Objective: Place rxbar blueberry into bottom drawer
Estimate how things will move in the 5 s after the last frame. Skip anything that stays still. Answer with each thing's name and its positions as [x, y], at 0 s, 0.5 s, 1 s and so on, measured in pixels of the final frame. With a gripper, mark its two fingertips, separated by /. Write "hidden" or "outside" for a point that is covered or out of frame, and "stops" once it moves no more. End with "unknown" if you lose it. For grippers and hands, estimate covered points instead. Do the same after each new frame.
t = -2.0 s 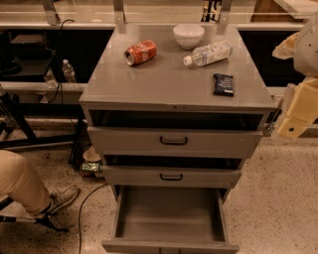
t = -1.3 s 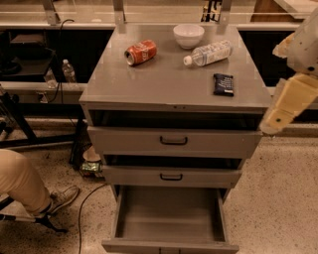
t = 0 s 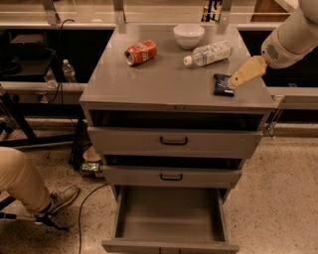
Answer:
dark blue rxbar blueberry bar: [224, 85] [224, 85] [224, 85] [224, 85] [224, 85] [224, 85] [224, 85] [223, 85] [220, 85] [221, 83] [230, 79]
robot gripper with yellow fingers: [230, 85]/[268, 57] [221, 80]/[270, 58] [205, 75]/[269, 60] [196, 73]/[257, 64] [189, 74]/[250, 69] [190, 79]/[245, 78] [195, 85]/[240, 87] [199, 84]/[238, 86] [204, 84]/[232, 85] [211, 83]/[232, 83] [222, 79]/[241, 79]

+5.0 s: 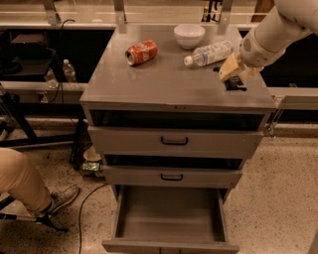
dark blue rxbar blueberry bar: [230, 79] [231, 91] [232, 103] [232, 116] [230, 130] [225, 141] [214, 171] [207, 183] [200, 194] [194, 204] [193, 209]
robot gripper with yellow fingers: [222, 79]/[241, 79] [223, 92]/[240, 91] [225, 105]/[240, 102] [225, 118]/[238, 114] [222, 132]/[234, 126] [217, 144]/[229, 138] [208, 174]/[219, 168] [201, 185]/[211, 180] [194, 197]/[203, 192] [189, 206]/[197, 201] [187, 211]/[196, 206]

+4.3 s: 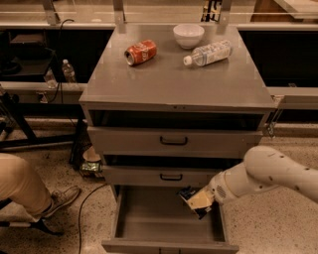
dark blue rxbar blueberry bar: [195, 202] [193, 207] [191, 212] [190, 216] [190, 219] [188, 220] [183, 220] [177, 219] [171, 218] [166, 217] [162, 216]
robot gripper with yellow fingers: [189, 205]/[198, 199] [188, 210]/[196, 204] [186, 214]/[194, 209] [185, 218]/[193, 213] [185, 220]/[192, 215] [183, 222]/[190, 216] [179, 222]/[186, 216] [173, 220]/[180, 215] [167, 219]/[174, 214] [163, 218]/[169, 213] [160, 217]/[165, 212]

